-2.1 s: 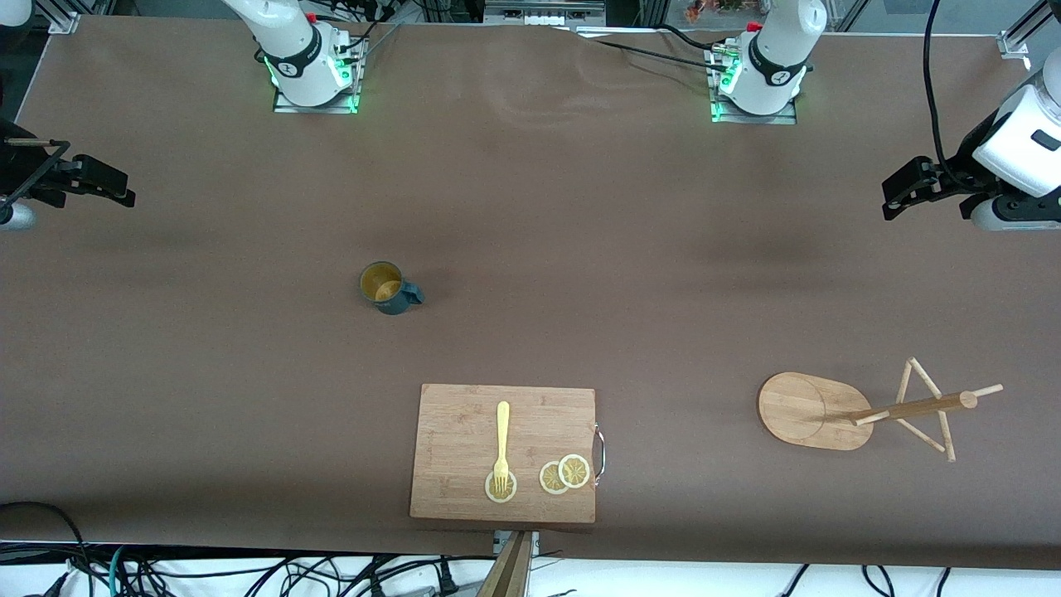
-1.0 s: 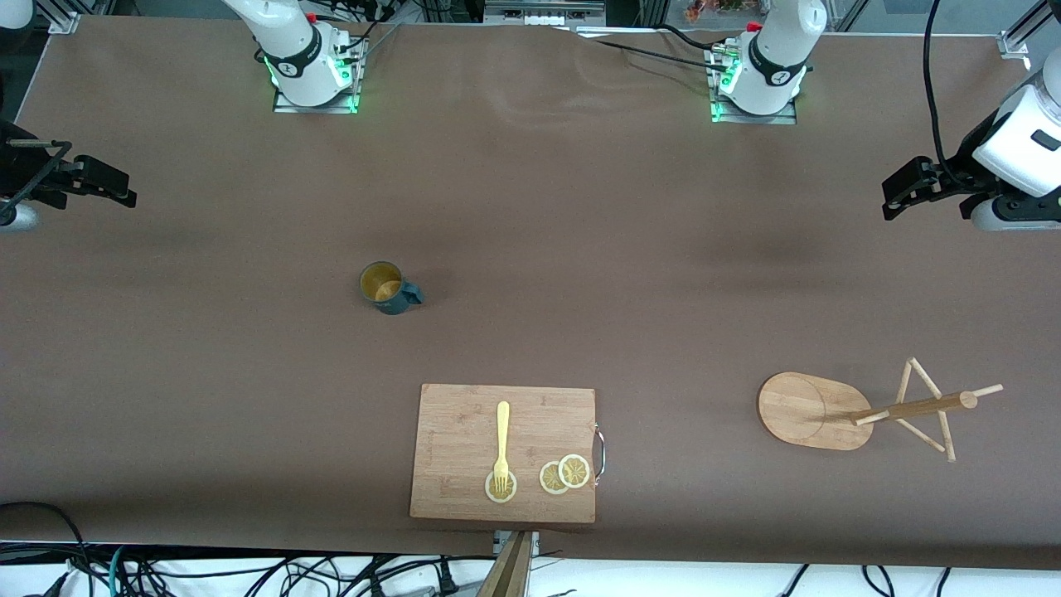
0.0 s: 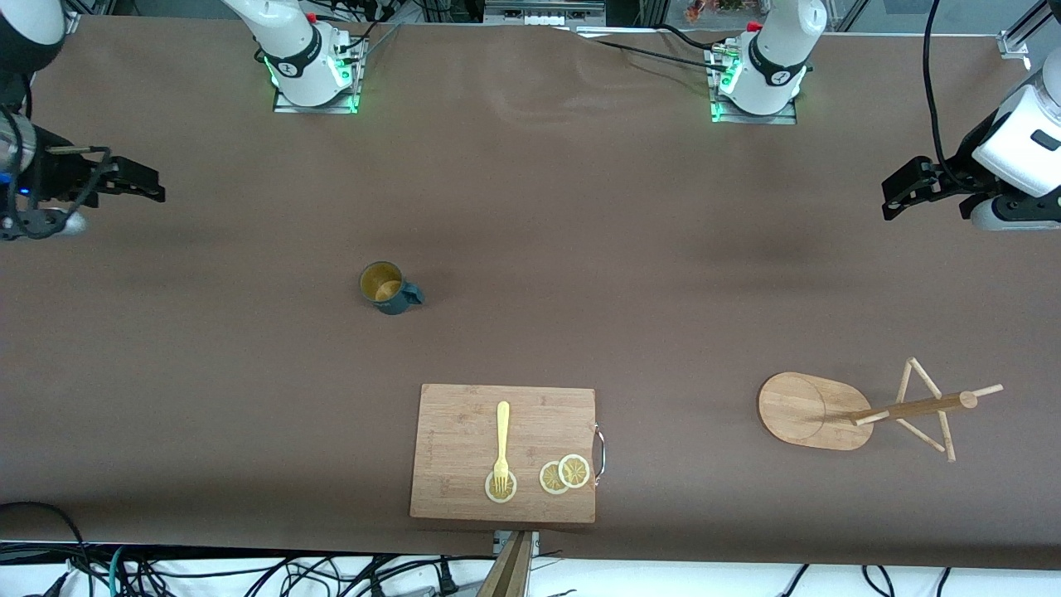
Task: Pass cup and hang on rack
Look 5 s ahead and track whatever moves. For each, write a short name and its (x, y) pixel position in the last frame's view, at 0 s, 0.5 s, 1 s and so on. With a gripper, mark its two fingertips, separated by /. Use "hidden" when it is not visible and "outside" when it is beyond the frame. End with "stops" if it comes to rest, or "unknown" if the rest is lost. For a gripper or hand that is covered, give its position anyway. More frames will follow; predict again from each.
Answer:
teal cup with yellow interior: (388, 289) (388, 289) (388, 289) (388, 289) (388, 289) (388, 290) (410, 292) (498, 287) (553, 288) (562, 299) (562, 300)
robot's left gripper: (888, 212)/(959, 211) (888, 212)/(959, 211) (888, 212)/(959, 211) (886, 212)/(957, 211) (886, 212)/(957, 211) (886, 212)/(956, 211) (886, 212)/(956, 211) (886, 212)/(957, 211) (894, 212)/(965, 210) (892, 214)/(963, 213) (863, 220)/(932, 221)
robot's right gripper: (98, 200)/(159, 195) (156, 205)/(217, 192) (220, 229)/(280, 219) (297, 283)/(347, 276) (335, 290)/(380, 287) (353, 292)/(377, 291) (361, 291)/(363, 291) (438, 279)/(440, 280) (558, 274)/(563, 274) (555, 272)/(574, 274) (485, 261)/(523, 265)

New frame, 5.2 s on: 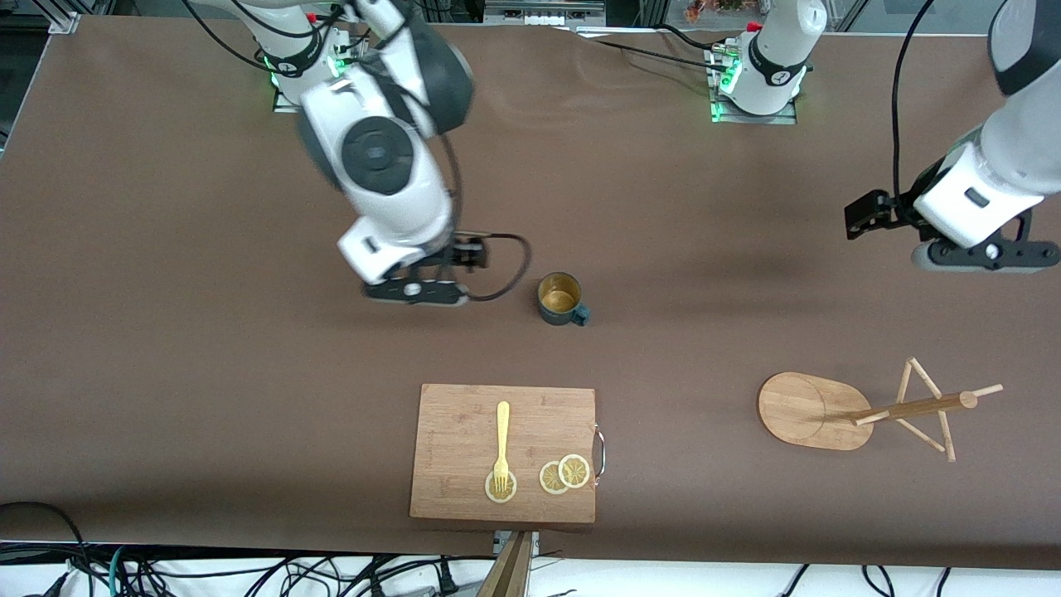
robot's left gripper: (851, 232)/(917, 233) (839, 242)/(901, 243) (812, 271)/(865, 270) (790, 261)/(837, 264) (765, 241)/(802, 264) (712, 236)/(734, 271) (672, 242)/(682, 283) (642, 261)/(647, 305) (609, 274)/(610, 318) (594, 290)/(595, 334) (581, 287)/(581, 330)
robot's right gripper: (412, 262)/(465, 266) (243, 261)/(304, 273) (99, 255)/(169, 259) (98, 249)/(154, 248) (103, 227)/(163, 221) (100, 218)/(159, 214) (99, 226)/(159, 222) (103, 220)/(162, 218) stops

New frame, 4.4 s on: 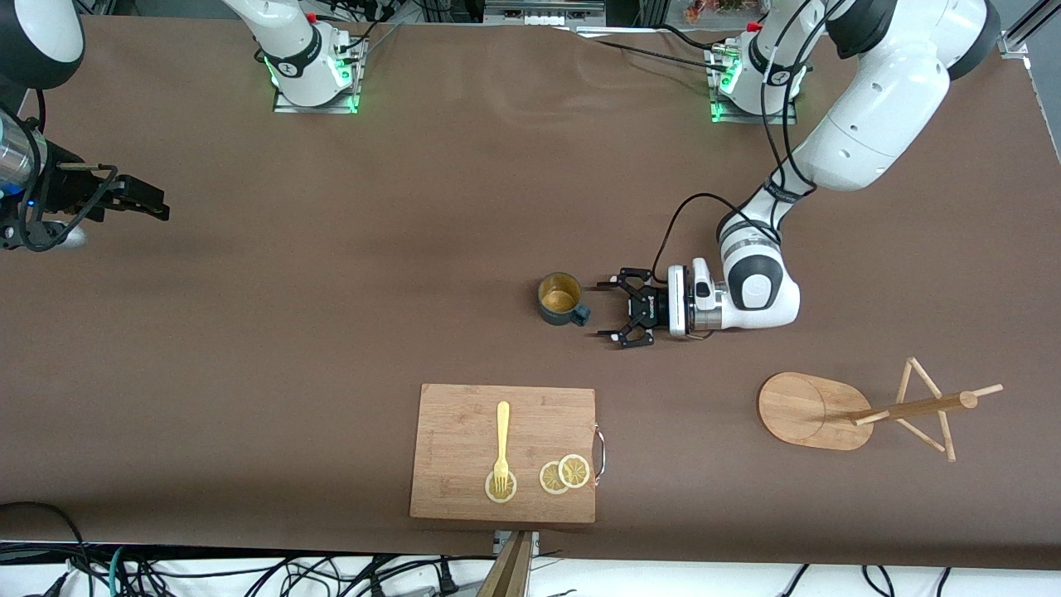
teal cup with yellow interior: (562, 300) (560, 300) (558, 299) (558, 298) (570, 295) (620, 287) (713, 270) (801, 256) (850, 273) (880, 302) (890, 320)
robot's left gripper: (596, 288)/(597, 332) (581, 287)/(582, 331) (578, 292)/(578, 327) (575, 298)/(574, 316) (579, 302)/(579, 311) (636, 290)/(637, 299) (732, 278)/(732, 288) (817, 249)/(815, 259) (869, 262)/(863, 268) (892, 287)/(884, 291) (902, 304)/(892, 306)

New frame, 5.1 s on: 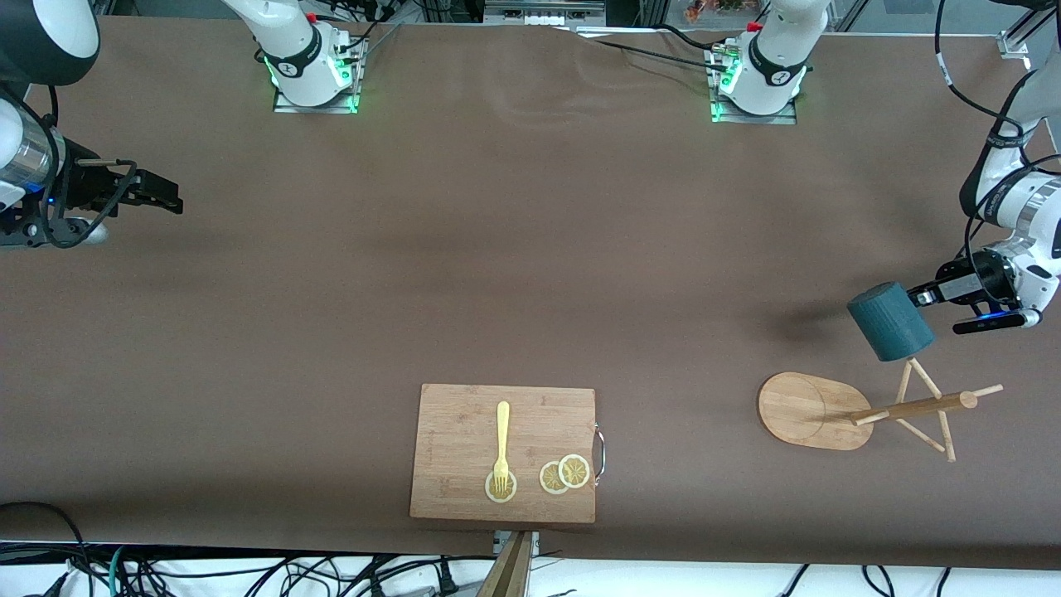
teal cup with yellow interior: (890, 322) (912, 347) (911, 358) (912, 367) (918, 367) (914, 366) (911, 364) (905, 369) stops
robot's left gripper: (903, 305)/(893, 307) (924, 328)/(913, 329) (923, 340)/(911, 339) (921, 348)/(908, 348) (933, 351)/(920, 349) (929, 352)/(917, 351) (919, 354)/(907, 352) (941, 356)/(900, 350) (969, 326)/(922, 321) (999, 286)/(962, 290) (1041, 242)/(1016, 254)

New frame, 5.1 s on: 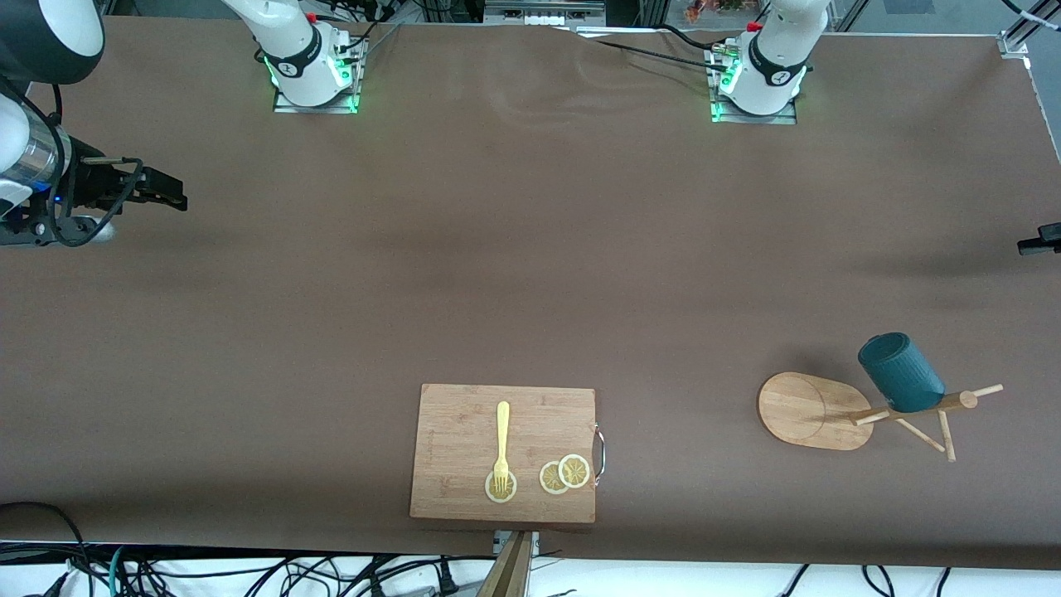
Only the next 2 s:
robot's left gripper: (1039, 235)/(1018, 248) (1035, 195)/(1050, 208) (966, 177)/(1025, 171) (927, 199)/(990, 189) (934, 201)/(996, 190)

